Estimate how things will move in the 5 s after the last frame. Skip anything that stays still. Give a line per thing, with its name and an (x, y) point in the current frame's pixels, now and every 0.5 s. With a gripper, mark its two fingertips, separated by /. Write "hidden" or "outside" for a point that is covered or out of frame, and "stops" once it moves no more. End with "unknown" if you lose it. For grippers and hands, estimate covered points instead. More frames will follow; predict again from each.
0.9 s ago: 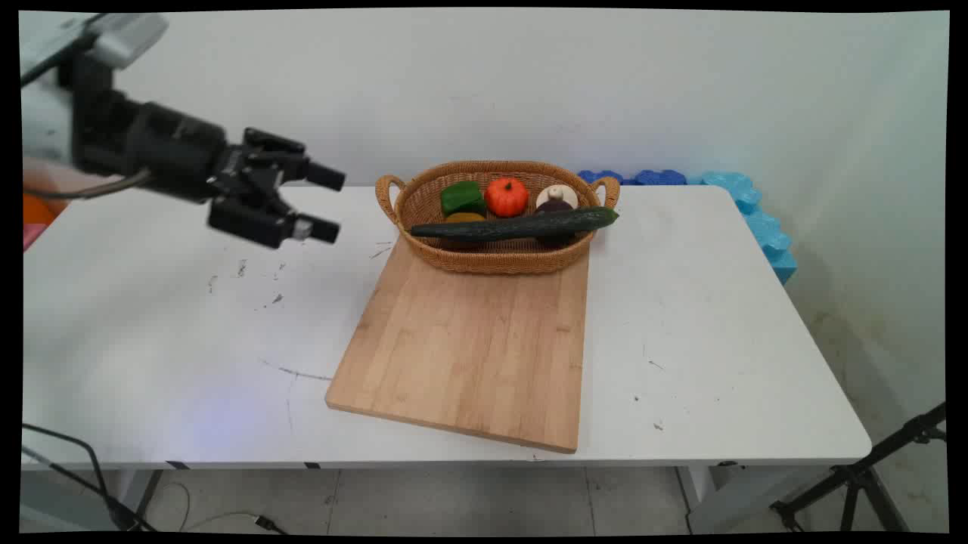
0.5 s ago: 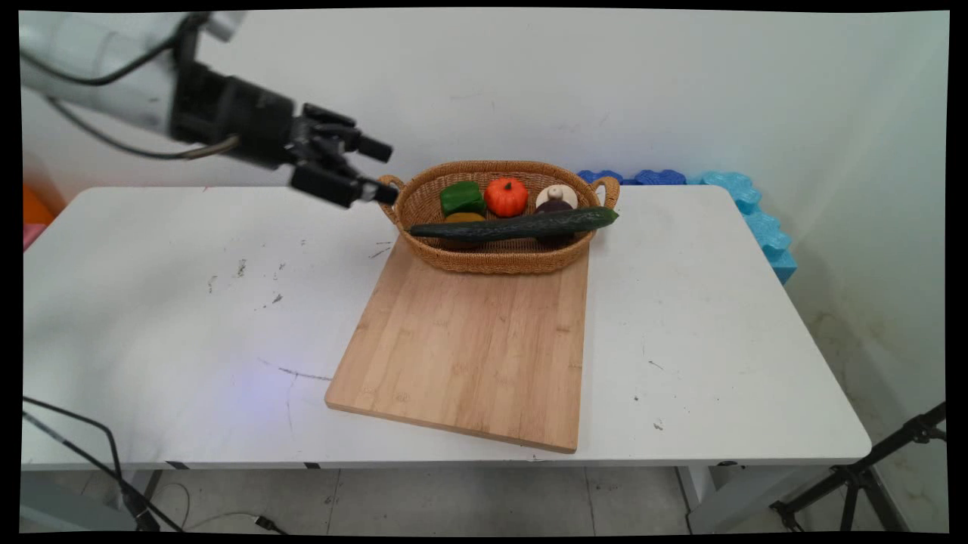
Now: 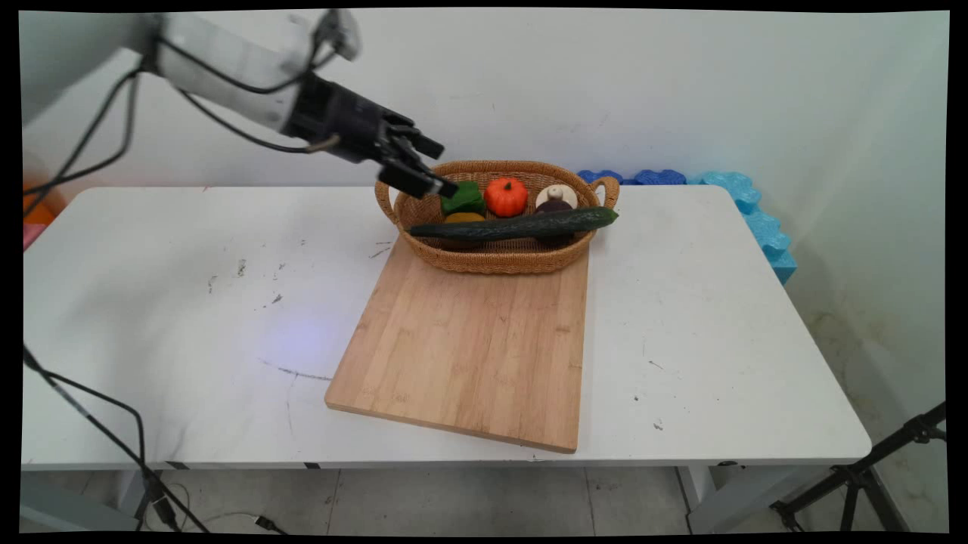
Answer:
long dark green cucumber: (517, 227) (517, 227) (517, 227) (517, 227) (517, 222) (517, 203) (517, 185) (501, 198) (465, 248) (450, 286) (450, 317)
black robot gripper: (455, 192)/(442, 153) (486, 202)/(473, 165) (502, 216)/(498, 181) (506, 227)/(509, 193) (504, 228)/(510, 196) (503, 209)/(512, 184) (502, 190)/(513, 171) (486, 203)/(498, 187) (451, 253)/(462, 235) (438, 292)/(448, 272) (440, 322)/(449, 303)

